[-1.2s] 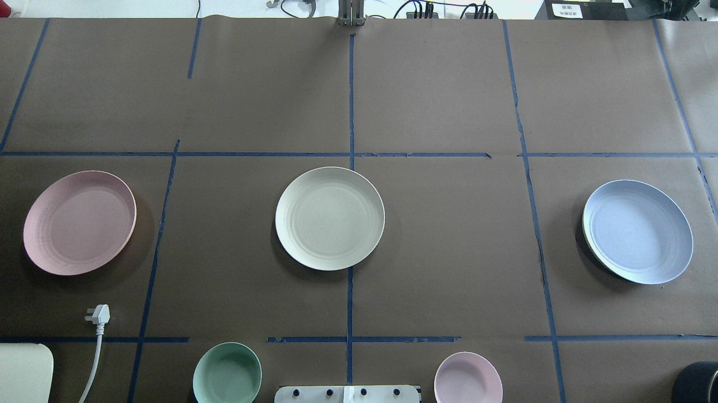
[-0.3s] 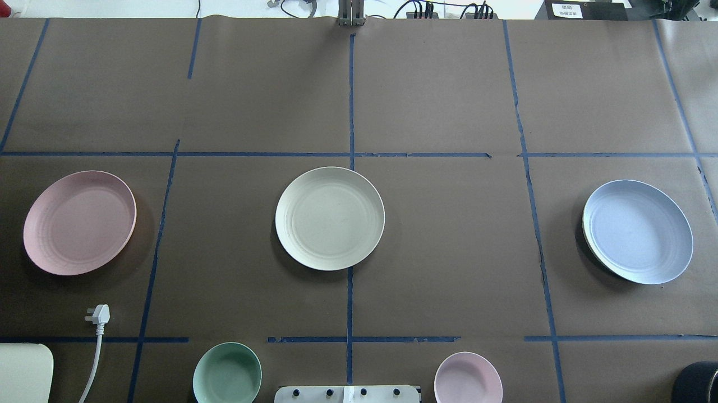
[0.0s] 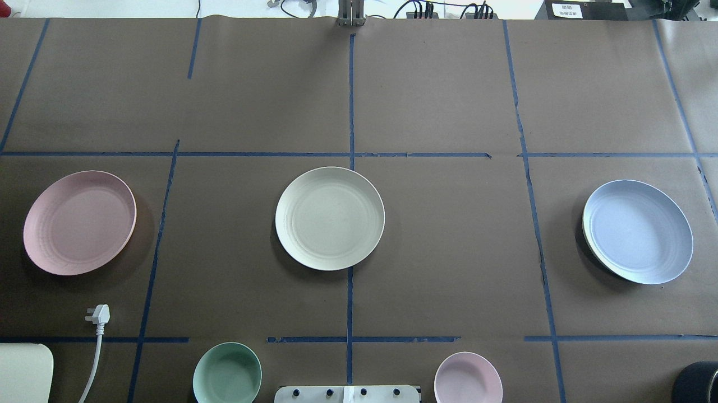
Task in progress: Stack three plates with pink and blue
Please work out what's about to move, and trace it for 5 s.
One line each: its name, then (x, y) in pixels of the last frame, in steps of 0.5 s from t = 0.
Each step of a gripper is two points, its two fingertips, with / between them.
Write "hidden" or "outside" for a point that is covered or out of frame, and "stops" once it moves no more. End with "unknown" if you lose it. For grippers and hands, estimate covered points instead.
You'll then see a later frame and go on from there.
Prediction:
pink plate: (80, 223) (80, 223) (80, 223) (80, 223) (80, 223) (80, 223) (80, 223) (80, 224) (72, 217) (80, 188) (132, 155)
robot's left gripper: outside outside outside outside outside/(31, 210) (6, 226)/(47, 220) (13, 230)/(50, 226) (33, 230)/(39, 229) (23, 224)/(26, 224) (17, 200)/(19, 199) (69, 165)/(71, 164)

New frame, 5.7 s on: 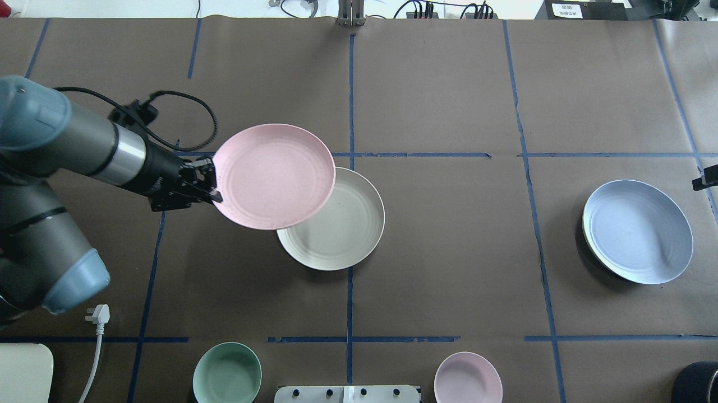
pink plate: (273, 176) (308, 201) (331, 217) stops
light blue plate: (637, 232) (637, 232) (637, 232) (637, 232) (637, 232) (637, 232) (636, 230) (627, 220) (589, 187) (533, 138) (447, 138)
robot's left gripper: (217, 200)/(219, 198) (277, 234)/(279, 233) (277, 236)/(284, 231) (259, 238)/(294, 216) (244, 227)/(283, 202) (227, 221)/(266, 196) (224, 219)/(263, 194) (196, 214)/(237, 191) (115, 196)/(161, 187) (33, 169)/(78, 167) outside/(19, 153)
robot's right gripper: (695, 185)/outside (687, 190)/outside (687, 190)/outside (682, 193)/outside (671, 211)/(708, 215) (667, 219)/(701, 223) (672, 223)/(682, 224) (671, 218)/(674, 218) (639, 190)/(640, 191) (583, 144)/(584, 145) (499, 147)/(501, 148)

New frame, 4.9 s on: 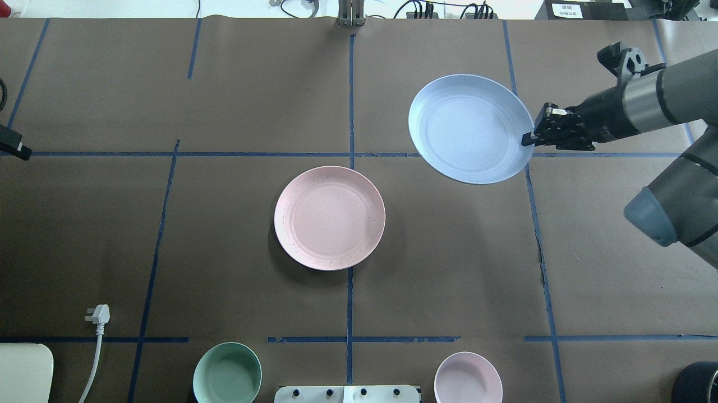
light blue plate: (471, 129) (383, 163) (345, 196) (335, 211) (331, 216) stops
robot's left gripper: outside/(29, 155) outside/(10, 154) outside/(8, 157) outside/(8, 158) outside/(8, 158) outside/(7, 158) outside outside outside outside outside
robot's right gripper: (523, 141)/(525, 142) (436, 168)/(438, 169) (394, 201)/(396, 201) (387, 213)/(390, 213) (380, 211)/(389, 212) (373, 198)/(407, 205) (428, 156)/(470, 163) (543, 137)/(586, 134) (663, 125)/(703, 118) outside outside

